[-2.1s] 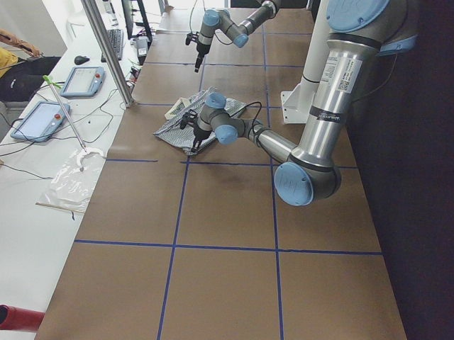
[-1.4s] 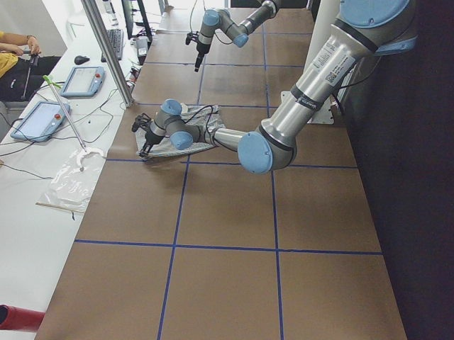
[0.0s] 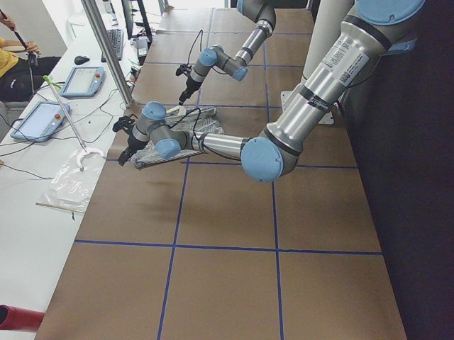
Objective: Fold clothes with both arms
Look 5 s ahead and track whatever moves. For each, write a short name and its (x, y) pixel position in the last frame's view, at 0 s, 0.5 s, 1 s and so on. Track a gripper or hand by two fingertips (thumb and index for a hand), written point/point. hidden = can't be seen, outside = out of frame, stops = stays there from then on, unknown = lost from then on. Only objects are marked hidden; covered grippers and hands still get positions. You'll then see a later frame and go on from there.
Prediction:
striped shirt: (178, 137) (178, 137) (178, 137) (178, 137) (178, 137) (180, 135) (183, 131) (190, 121) (198, 109) stops
human hand on the left: (14, 25)/(16, 30) (13, 17)/(16, 20) (12, 9)/(16, 10) (11, 11)/(15, 12) (8, 50)/(12, 53) (9, 63)/(12, 67) (13, 57)/(16, 61) (13, 56)/(16, 61) (12, 55)/(15, 60) (14, 55)/(17, 59) (16, 54)/(19, 59)
human hand on the right: (31, 50)/(36, 54) outside outside outside (18, 54)/(23, 57) (14, 52)/(20, 54) (7, 48)/(13, 51) (6, 47)/(12, 49) (6, 46)/(12, 48) (8, 46)/(14, 49) (10, 47)/(16, 50)
robot's left gripper: (122, 165)/(134, 153) (122, 165)/(134, 153) (122, 165)/(134, 154) (122, 165)/(134, 154) (123, 166)/(135, 154) (124, 164)/(136, 153) (129, 163)/(140, 152) (133, 162)/(144, 150) (134, 161)/(145, 149) stops
robot's right gripper: (181, 103)/(188, 97) (180, 109)/(187, 102) (180, 110)/(186, 104) (180, 111)/(185, 106) (181, 111)/(185, 108) (181, 109)/(182, 108) (184, 102)/(185, 102) (200, 94)/(200, 93) (210, 89)/(210, 88) (210, 87)/(213, 82) (217, 84)/(219, 77)

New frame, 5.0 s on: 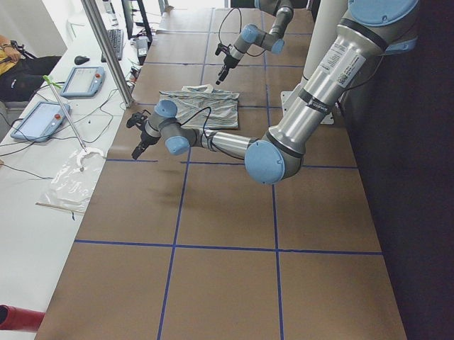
human hand on the left: (16, 54)/(18, 59) (18, 56)/(21, 61) (20, 59)/(23, 63) (19, 62)/(22, 66) (14, 65)/(17, 69) (10, 70)/(14, 73) (7, 75)/(11, 78) (6, 77)/(10, 80) stops
human hand on the right: (10, 47)/(16, 50) (16, 50)/(21, 54) (21, 52)/(26, 58) (23, 54)/(27, 60) (21, 55)/(26, 61) (20, 55)/(25, 61) (20, 55)/(25, 61) (20, 59)/(25, 64) (19, 62)/(25, 67) (20, 65)/(26, 69) (26, 61)/(32, 65)
robot's left gripper: (135, 159)/(146, 147) (145, 155)/(155, 142) (164, 157)/(174, 143) (168, 159)/(178, 144) stops
robot's right gripper: (216, 84)/(219, 77) (218, 85)/(219, 77) (222, 88)/(218, 77) (232, 95)/(225, 85) (237, 99)/(230, 91) (238, 100)/(232, 93) (236, 98)/(233, 95) (234, 95)/(234, 95) (236, 88)/(236, 87) (244, 89)/(243, 88) (240, 88)/(235, 78)

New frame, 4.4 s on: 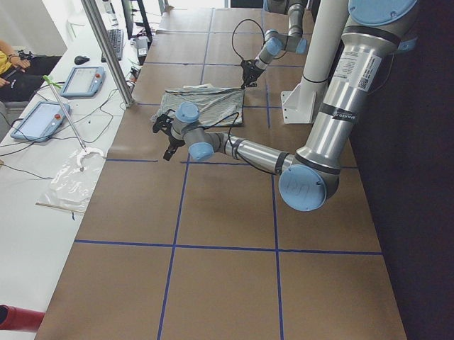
human hand on the left: (5, 81)/(9, 84) (8, 80)/(12, 83) (11, 78)/(14, 82) (13, 76)/(17, 81) (21, 72)/(25, 76) (29, 67)/(33, 71) (30, 68)/(34, 71) (30, 70)/(33, 74) (33, 71)/(37, 74) stops
human hand on the right: (19, 65)/(25, 69) (25, 62)/(31, 65) (31, 58)/(37, 62) (37, 55)/(43, 58) (39, 53)/(46, 56) (41, 51)/(48, 54) (45, 52)/(52, 55) (48, 54)/(55, 56) (51, 54)/(59, 54) (51, 56)/(59, 56) (47, 60)/(53, 62)
robot's right gripper: (243, 89)/(242, 88) (241, 88)/(237, 80) (232, 90)/(227, 79) (234, 93)/(228, 81) (235, 93)/(229, 82) (231, 88)/(226, 77) (229, 83)/(223, 72) (219, 88)/(215, 76) (214, 95)/(210, 83) (212, 92)/(207, 80) (208, 82)/(202, 70)

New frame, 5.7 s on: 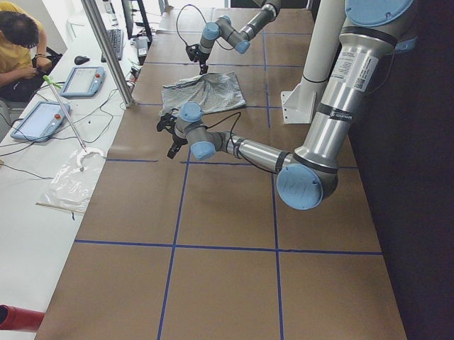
human hand on the left: (33, 70)/(37, 73) (37, 70)/(41, 72) (41, 69)/(45, 72) (42, 69)/(46, 72) (40, 69)/(44, 72) (39, 69)/(43, 72) (37, 71)/(41, 75) (35, 73)/(38, 77) (32, 75)/(34, 80) (25, 75)/(24, 83) (27, 76)/(26, 82)
robot's left gripper: (172, 157)/(182, 143) (172, 156)/(182, 142) (172, 155)/(182, 141) (171, 155)/(181, 141) (172, 150)/(181, 136) (189, 129)/(195, 113) (212, 116)/(213, 101) (230, 110)/(228, 100) (235, 108)/(232, 99) (236, 108)/(233, 99) (240, 108)/(236, 99)
robot's right gripper: (202, 75)/(196, 64) (197, 79)/(193, 68) (195, 84)/(191, 72) (193, 80)/(188, 68) (186, 67)/(181, 56) (186, 62)/(181, 54) (192, 56)/(189, 51) stops

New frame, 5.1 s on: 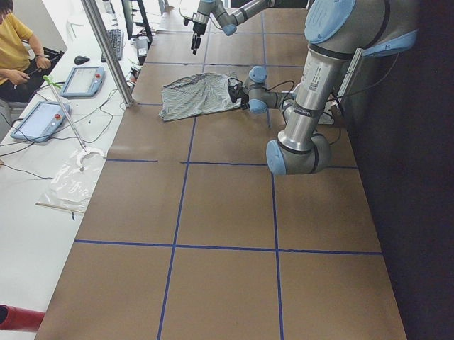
human hand on the left: (28, 76)/(26, 81) (24, 69)/(24, 74) (21, 62)/(22, 67) (23, 60)/(24, 66) (26, 60)/(28, 66) (30, 59)/(33, 65) (38, 58)/(40, 64) (38, 59)/(41, 65) (38, 61)/(41, 66) (38, 63)/(41, 67) (37, 66)/(41, 69)
human hand on the right: (39, 65)/(45, 68) (38, 63)/(43, 66) (37, 61)/(41, 64) (40, 60)/(44, 63) (44, 59)/(48, 62) (45, 58)/(50, 62) (42, 58)/(47, 63) (41, 58)/(46, 63) (40, 58)/(46, 62) (40, 59)/(45, 63) (40, 62)/(45, 66)
robot's left gripper: (240, 108)/(237, 99) (242, 107)/(240, 100) (242, 106)/(240, 100) (243, 106)/(241, 100) (244, 107)/(242, 100) (243, 104)/(243, 103) (242, 104)/(242, 104) (244, 111)/(244, 110) (247, 115)/(247, 115) stops
robot's right gripper: (194, 55)/(192, 51) (194, 55)/(193, 51) (194, 55)/(193, 51) (194, 55)/(193, 51) (195, 56)/(193, 51) (195, 55)/(193, 51) (195, 55)/(194, 51) (200, 55)/(201, 53) (221, 64)/(225, 63) (233, 78)/(239, 76) (236, 87)/(242, 83)

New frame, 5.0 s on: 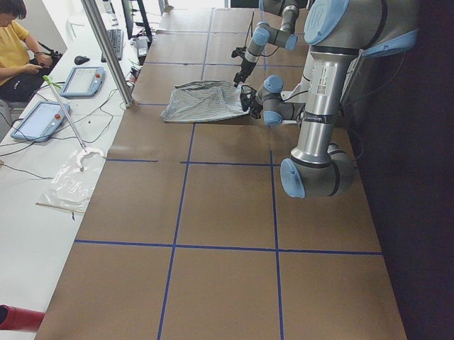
striped shirt: (206, 102) (207, 102) (207, 102) (208, 102) (209, 103) (213, 103) (223, 102) (234, 102) (233, 104) (231, 107) (230, 109)
human hand on the left: (38, 67)/(41, 69) (32, 63)/(36, 65) (32, 61)/(36, 62) (39, 60)/(44, 61) (47, 60)/(51, 61) (50, 57)/(55, 58) (45, 50)/(50, 52) (39, 42)/(45, 46) (33, 48)/(37, 52) (26, 57)/(29, 62) (22, 61)/(26, 66)
human hand on the right: (40, 62)/(45, 66) (38, 62)/(43, 66) (38, 61)/(43, 65) (42, 57)/(48, 59) (45, 54)/(52, 53) (45, 47)/(53, 45) (37, 35)/(44, 33) (29, 23)/(36, 20) (33, 34)/(40, 35) (40, 52)/(47, 56) (43, 54)/(49, 60)
robot's left gripper: (250, 114)/(250, 113) (251, 114)/(251, 113) (251, 113)/(251, 113) (252, 114)/(252, 113) (254, 114)/(254, 113) (255, 110)/(255, 110) (260, 92)/(260, 92) (269, 76)/(269, 75) (244, 84)/(244, 83) (226, 93)/(226, 92) (221, 104)/(221, 103)
robot's right gripper: (235, 87)/(242, 82) (240, 90)/(246, 85) (241, 92)/(247, 87) (241, 93)/(246, 89) (243, 92)/(244, 91) (243, 88)/(244, 88) (250, 74)/(250, 74) (259, 65)/(259, 64) (246, 69)/(247, 69) (232, 79)/(232, 78) (223, 88)/(224, 87)

